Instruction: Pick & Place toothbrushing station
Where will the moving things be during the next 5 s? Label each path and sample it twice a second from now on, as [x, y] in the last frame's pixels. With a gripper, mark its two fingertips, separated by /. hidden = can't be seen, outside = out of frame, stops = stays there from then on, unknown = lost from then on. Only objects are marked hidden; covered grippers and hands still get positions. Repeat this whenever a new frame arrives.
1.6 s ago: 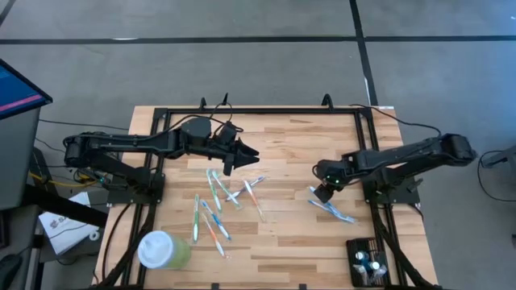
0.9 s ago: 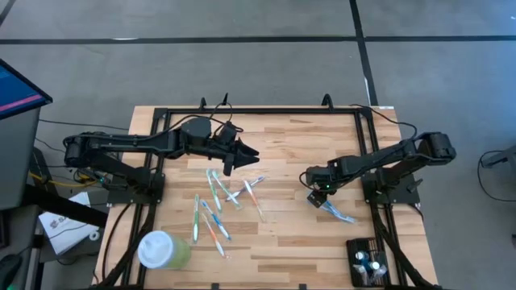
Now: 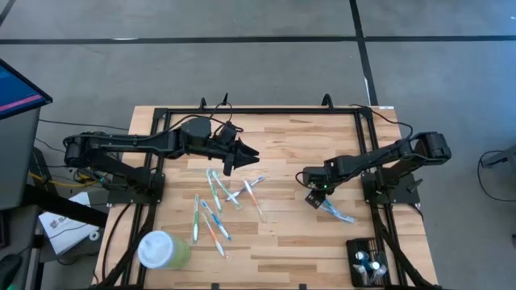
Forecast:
blue and white toothbrush: [326, 202] [321, 190] [317, 178] [333, 175] [352, 182] [363, 203] [375, 223] [382, 239] [383, 247] [379, 245] [381, 242]
robot's left gripper: [259, 154]/[260, 160] [259, 154]/[260, 160] [259, 154]/[260, 160] [259, 154]/[260, 160] [259, 153]/[260, 157] [262, 174]/[260, 181] [268, 186]/[268, 190] [270, 183]/[270, 186] [271, 181]/[270, 184] [271, 180]/[271, 183] [271, 176]/[271, 179]
robot's right gripper: [316, 200]/[321, 194] [321, 194]/[322, 194] [311, 167]/[311, 167] [326, 161]/[327, 161] [346, 173]/[346, 173] [357, 195]/[357, 195] [369, 219]/[369, 219] [385, 237]/[385, 237] [383, 245]/[383, 244] stops

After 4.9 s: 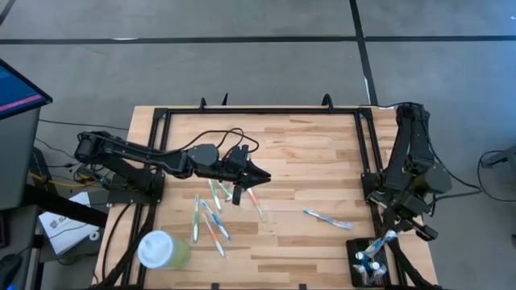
blue and white toothbrush: [381, 243] [384, 239] [387, 235] [390, 237] [389, 243] [385, 238] [377, 235] [375, 237] [373, 239] stops
robot's right gripper: [384, 242]/[383, 242] [384, 242]/[383, 241] [391, 232]/[391, 232] [398, 236]/[398, 235] [392, 242]/[391, 242] [386, 237]/[385, 237] [377, 234]/[376, 234] [373, 238]/[373, 238] [370, 237]/[370, 237] [377, 240]/[377, 240] [383, 241]/[383, 241]

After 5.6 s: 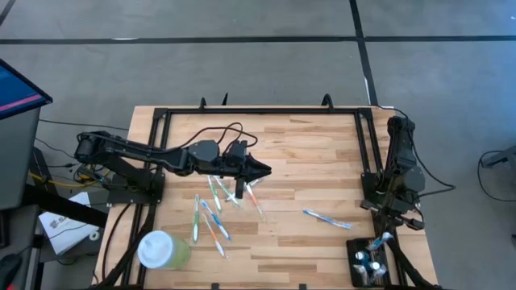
robot's right gripper: [382, 241]/[381, 241] [378, 239]/[377, 239] [373, 241]/[373, 241] [374, 241]/[372, 241] [376, 243]/[372, 241] [382, 245]/[376, 242] [384, 246]/[378, 243] [385, 247]/[375, 242] [387, 248]/[375, 242] [383, 245]/[372, 240] [381, 244]/[369, 238]

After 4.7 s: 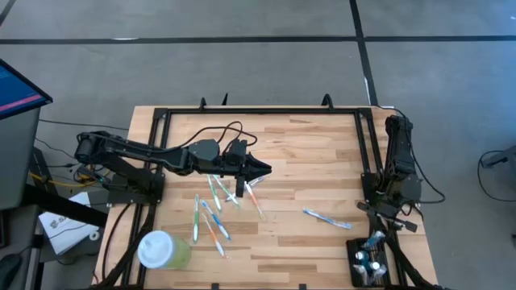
robot's right gripper: [380, 244]/[369, 238] [379, 243]/[368, 237] [375, 240]/[364, 233] [382, 234]/[370, 227] [397, 222]/[383, 216] [433, 184]/[414, 183] [407, 169]/[392, 166] [373, 147]/[366, 144] [366, 145]/[361, 144] [364, 148]/[361, 146] [372, 156]/[365, 154]

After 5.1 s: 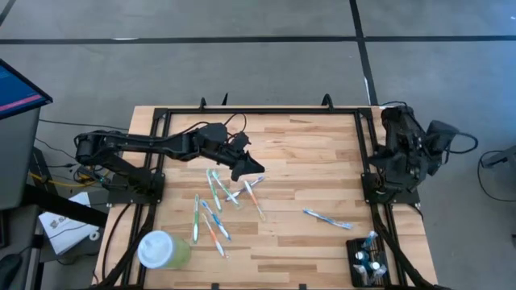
robot's right gripper: [373, 165]/[366, 161] [371, 173]/[366, 169] [368, 174]/[366, 173] [362, 183]/[362, 183] [373, 184]/[373, 184] [357, 195]/[357, 195] [348, 190]/[348, 190] [338, 180]/[338, 180] [328, 172]/[328, 172] [318, 169]/[318, 169] [309, 165]/[309, 165]

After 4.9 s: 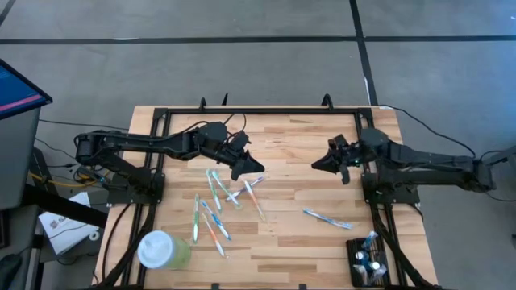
robot's left gripper: [264, 168]/[264, 170] [264, 167]/[264, 169] [261, 165]/[261, 166] [246, 169]/[246, 169] [222, 177]/[222, 177] [212, 187]/[212, 187] [208, 188]/[214, 190] [208, 182]/[215, 183] [205, 187]/[213, 188] [207, 185]/[215, 186] [211, 184]/[218, 184]
robot's right gripper: [311, 165]/[311, 165] [301, 160]/[301, 160] [289, 167]/[289, 167] stops

